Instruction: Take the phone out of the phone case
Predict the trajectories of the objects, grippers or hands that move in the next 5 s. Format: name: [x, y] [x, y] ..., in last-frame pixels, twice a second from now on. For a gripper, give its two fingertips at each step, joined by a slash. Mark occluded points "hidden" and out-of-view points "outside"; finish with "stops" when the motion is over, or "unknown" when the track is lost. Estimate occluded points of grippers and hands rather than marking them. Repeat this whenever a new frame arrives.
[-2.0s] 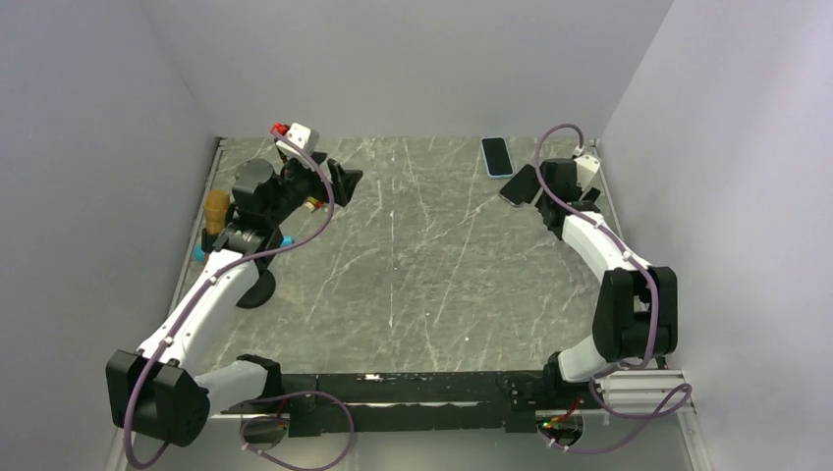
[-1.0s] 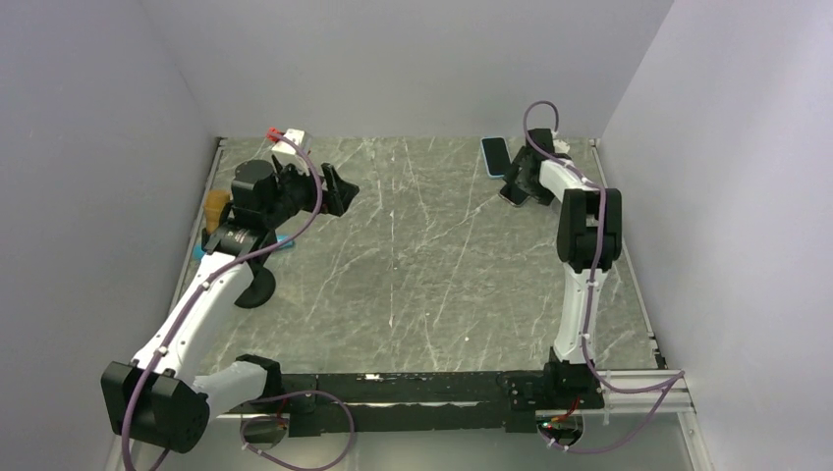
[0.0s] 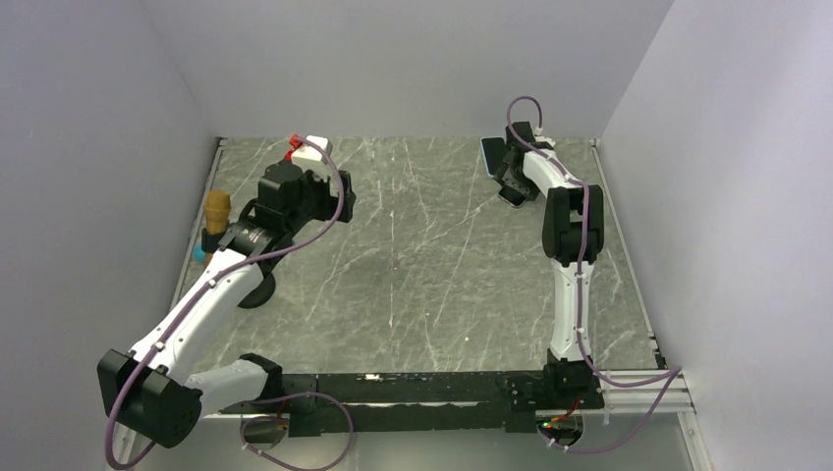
black phone: [518, 185] [504, 230] [502, 232] [490, 236] [460, 245] [433, 252] [425, 257] [410, 254] [392, 251] [391, 252] [381, 257]
clear phone case with white ring: [518, 185] [504, 230] [502, 232] [490, 236] [460, 245] [433, 252] [425, 257] [410, 254] [392, 251] [391, 252] [381, 257]
robot's left gripper: [317, 187]/[354, 195] [316, 213]/[355, 219] [327, 235]/[362, 240] [346, 254]/[378, 255] [368, 248]/[395, 239] [392, 236]/[417, 226] [421, 249]/[424, 248] [403, 239]/[405, 239] [397, 242]/[398, 243] stops
robot's right gripper: [506, 188]/[529, 200] [489, 232]/[516, 240] [492, 225]/[516, 234] [476, 234]/[500, 236] [447, 239]/[468, 236] [419, 252]/[436, 247] [410, 259]/[428, 251] [414, 273]/[440, 261] [408, 294]/[413, 284] [406, 289]/[406, 289] [394, 297]/[394, 296]

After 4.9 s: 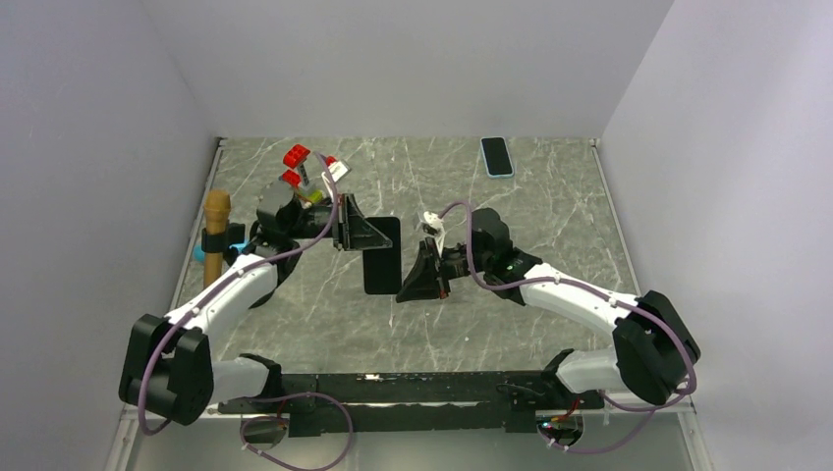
black phone: [381, 256] [380, 259] [399, 242] [387, 240] [376, 237] [370, 236] [368, 234] [371, 232] [378, 234] [378, 229] [380, 225]
clear phone case with white ring: [381, 256] [380, 259] [399, 242] [387, 240] [376, 237] [370, 236] [368, 234] [371, 232] [378, 234] [378, 229] [380, 225]
robot's left gripper: [394, 243]/[394, 244] [395, 246]/[394, 246] [406, 221]/[406, 221] [395, 223]/[396, 222] [379, 218]/[380, 218] [374, 218]/[375, 217] [371, 216]/[372, 215] [375, 213]/[376, 213] [384, 217]/[385, 217] [366, 229]/[377, 232] [361, 250]/[370, 256]
robot's right gripper: [395, 296]/[395, 295] [391, 294]/[391, 294] [416, 246]/[417, 245] [424, 258]/[441, 251] [399, 261]/[403, 259] [391, 260]/[393, 261] [396, 258]/[398, 258] [393, 255]/[394, 256] [383, 251]/[383, 252] [385, 245]/[385, 245] [386, 242]/[386, 242]

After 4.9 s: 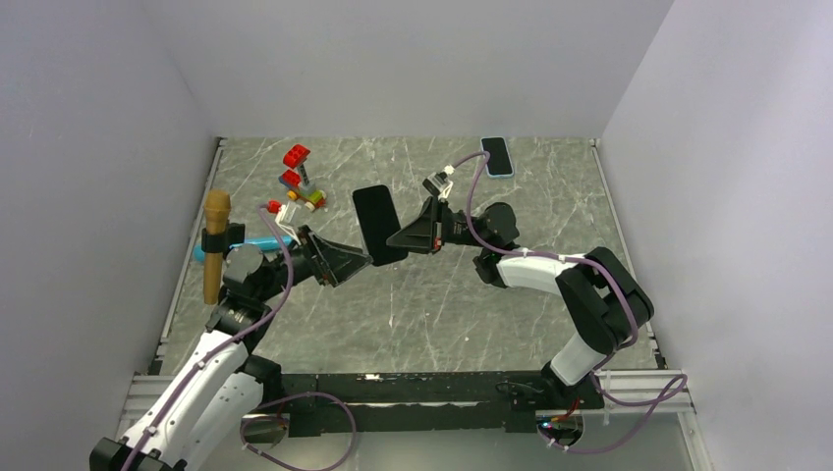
black phone: [380, 225] [381, 224] [379, 226] [384, 239] [415, 212] [386, 179] [378, 174] stops
clear phone case with white ring: [380, 225] [381, 224] [379, 226] [350, 216] [333, 245] [335, 268] [341, 277] [363, 297] [372, 327] [371, 335] [372, 337]
robot's left gripper: [361, 250]/[371, 256] [359, 252]/[369, 258] [364, 250]/[373, 254] [358, 237]/[359, 236] [335, 265]/[337, 264] [335, 292]/[337, 292] [338, 297]/[339, 297] [362, 314]/[363, 314] [371, 342]/[372, 342] [369, 355]/[371, 354] [349, 348]/[377, 339]
robot's right gripper: [386, 241]/[386, 242] [387, 241]/[387, 241] [385, 243]/[385, 243] [389, 254]/[389, 255] [417, 228]/[418, 229] [384, 180]/[384, 180] [375, 178]/[384, 185] [403, 193]/[427, 199] [427, 240]/[453, 242] [423, 240]/[447, 244] [423, 234]/[449, 237]

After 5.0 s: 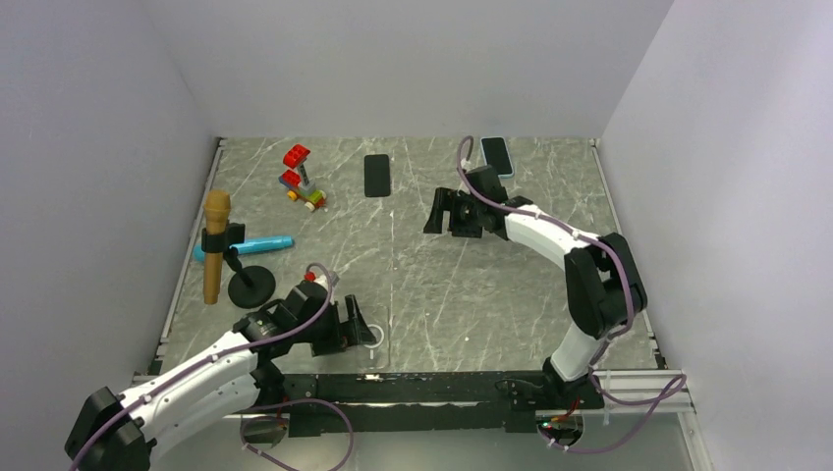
phone in light blue case: [497, 156] hidden hidden [497, 156] [497, 156] [492, 157] [490, 157] [489, 159] [493, 175] [498, 209] [493, 210]
robot's left gripper: [344, 347]/[374, 339] [336, 306]/[368, 305] [342, 292]/[375, 295] [347, 289]/[380, 293] [354, 288]/[386, 292] [361, 283]/[392, 288] stops
robot's right gripper: [426, 230]/[452, 233] [464, 189]/[496, 191] [474, 181]/[505, 180] [487, 175]/[517, 177] [485, 165]/[509, 168] [480, 170]/[502, 174] [477, 164]/[505, 175] [474, 162]/[501, 173] [478, 175]/[501, 183] [479, 217]/[511, 224] [485, 205]/[504, 209]

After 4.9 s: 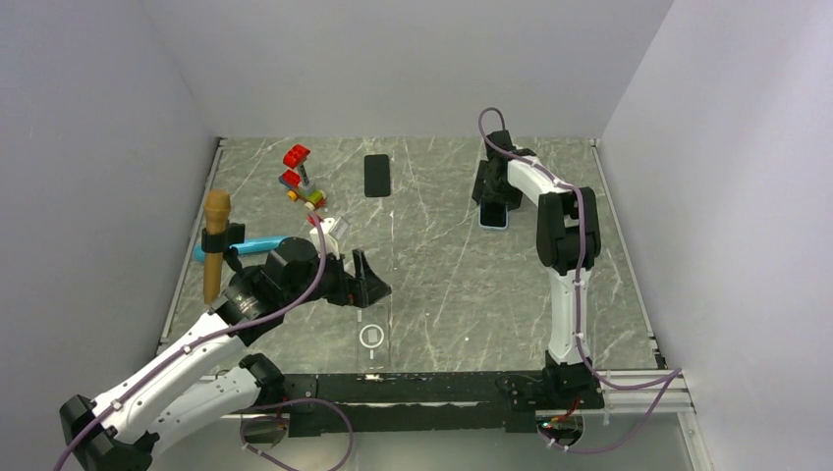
phone in light blue case: [493, 208] [489, 222] [456, 234] [415, 250] [401, 262] [397, 267] [380, 270] [380, 273] [382, 276] [377, 274] [372, 269]
robot's left gripper: [361, 283]/[390, 288] [358, 288]/[388, 292] [365, 273]/[394, 274] [366, 255]/[390, 247] [374, 255]/[396, 248] [392, 252]/[394, 252] [376, 251]/[379, 252] [383, 258]/[384, 260] [387, 261]/[388, 262] [386, 258]/[386, 259] [383, 250]/[382, 251]
robot's right gripper: [482, 204]/[507, 210] [479, 217]/[502, 219] [446, 231]/[468, 229] [401, 255]/[420, 250] [392, 262]/[409, 255] [386, 270]/[402, 261] [398, 286]/[419, 267] [394, 310]/[394, 304] [395, 316]/[395, 314] [390, 315]/[389, 313] [387, 309]/[387, 307]

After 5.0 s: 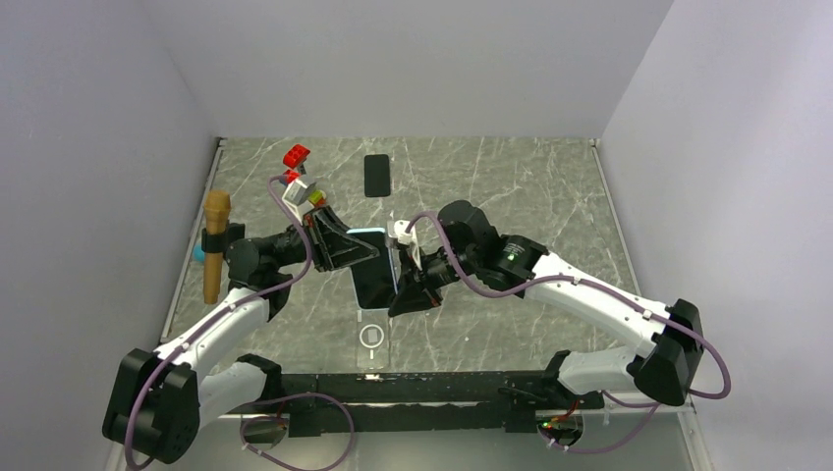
robot's left gripper: [383, 250]/[382, 251] [385, 252]/[383, 253] [384, 248]/[383, 248] [381, 231]/[381, 230] [391, 258]/[391, 257] [372, 235]/[374, 235] stops
robot's right gripper: [387, 309]/[387, 307] [384, 320]/[383, 317] [378, 317]/[377, 314] [383, 288]/[384, 286] [388, 228]/[393, 223] [399, 282]/[400, 281] [391, 288]/[392, 287] [384, 293]/[384, 293] stops

